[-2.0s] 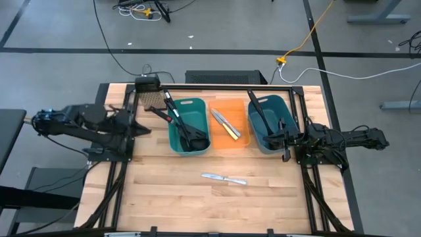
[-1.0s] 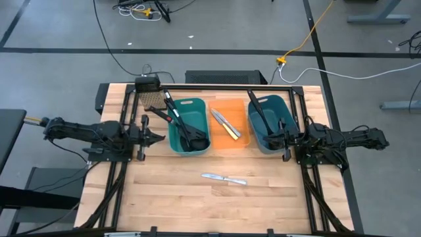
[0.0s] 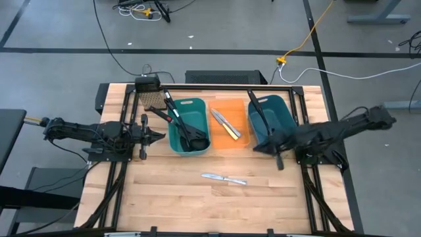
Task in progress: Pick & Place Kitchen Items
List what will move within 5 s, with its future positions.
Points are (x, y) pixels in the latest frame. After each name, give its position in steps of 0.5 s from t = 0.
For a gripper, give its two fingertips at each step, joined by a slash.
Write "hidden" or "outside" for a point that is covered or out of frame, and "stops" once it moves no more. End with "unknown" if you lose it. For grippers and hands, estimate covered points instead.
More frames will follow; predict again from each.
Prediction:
black spatula with red band: (180, 125) (180, 125) (180, 125) (180, 125) (180, 125) (180, 125) (180, 125) (177, 128) (174, 131) stops
black serving spoon with silver handle: (185, 124) (185, 124) (185, 124) (185, 124) (185, 124) (185, 124) (185, 124) (182, 126) (178, 130) stops
robot's left gripper: (166, 136)/(166, 136) (165, 135)/(165, 136) (165, 135)/(165, 136) (165, 135)/(165, 136) (165, 133)/(165, 134) (182, 145)/(182, 145) (198, 164)/(198, 164) (205, 173)/(205, 173) (206, 179)/(206, 179) (204, 176)/(204, 176) (206, 168)/(205, 172)
robot's right gripper: (254, 149)/(254, 148) (239, 178)/(239, 173) (237, 183)/(238, 176) (240, 185)/(242, 178) stops

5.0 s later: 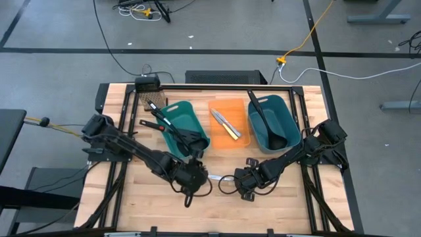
black spatula with red band: (173, 132) (173, 132) (173, 132) (173, 132) (177, 127) (184, 127) stops
black serving spoon with silver handle: (178, 130) (178, 130) (178, 130) (178, 130) (182, 126) (187, 128) stops
robot's left gripper: (206, 168)/(205, 172) (197, 146)/(197, 157) (200, 147)/(199, 157) (200, 148)/(199, 155) (198, 153)/(198, 154) (196, 159)/(195, 160) (196, 158)/(196, 161) (194, 151)/(193, 161) (193, 161)/(192, 167) (193, 187)/(193, 187) (201, 184)/(201, 184)

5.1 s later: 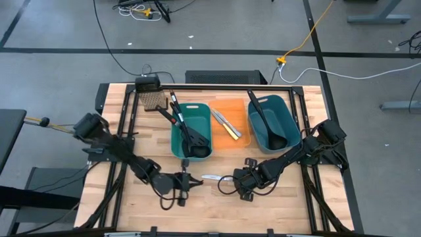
robot's left gripper: (203, 184)/(203, 184) (209, 184)/(209, 184) (208, 178)/(208, 178) (207, 176)/(207, 177) (207, 176)/(207, 176) (207, 177)/(207, 177) (207, 177)/(207, 177) (207, 178)/(207, 181) (210, 175)/(209, 183) stops

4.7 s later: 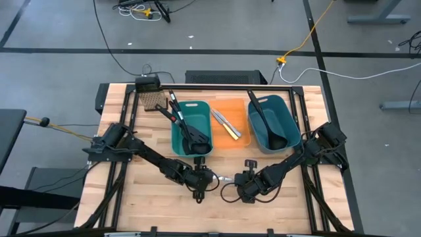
robot's left gripper: (209, 175)/(209, 182) (209, 175)/(209, 181) (209, 175)/(209, 181) (209, 171)/(209, 179) (209, 172)/(209, 179) (208, 175)/(208, 176) (208, 176)/(208, 177) (208, 176)/(208, 178) (200, 176)/(199, 180) (172, 163)/(172, 164) (170, 150)/(170, 150)

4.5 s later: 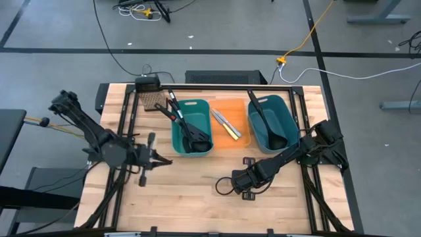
silver table knife: (225, 178) (226, 178) (226, 179) (228, 174) (233, 143) (230, 122) (227, 115) (227, 115) (229, 116) stops
robot's left gripper: (172, 163)/(172, 164) (170, 150)/(170, 150) stops
robot's right gripper: (242, 180)/(242, 180) (240, 180)/(240, 179) (236, 185)/(236, 185) (228, 180)/(228, 179) (239, 158)/(239, 157) (238, 133)/(238, 133) (237, 131)/(237, 130) (240, 130)/(241, 130) stops

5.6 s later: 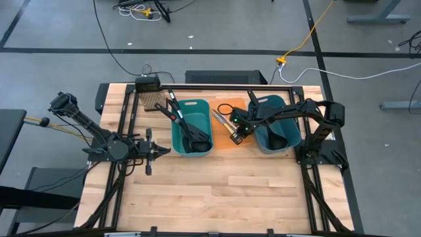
robot's left gripper: (171, 151)/(171, 151) (171, 151)/(171, 152) (171, 151)/(171, 152) (170, 154)/(170, 155) (169, 155)/(169, 156) (175, 159)/(175, 160) (182, 159)/(182, 161) (183, 153)/(182, 165) (185, 148)/(184, 160) (182, 144)/(182, 153) (180, 141)/(180, 148)
robot's right gripper: (239, 134)/(240, 134) (237, 134)/(239, 132) (229, 129)/(232, 125) (217, 128)/(218, 126) (236, 135)/(236, 135) (239, 154)/(239, 154) (260, 164)/(260, 164) (268, 150)/(268, 150) stops

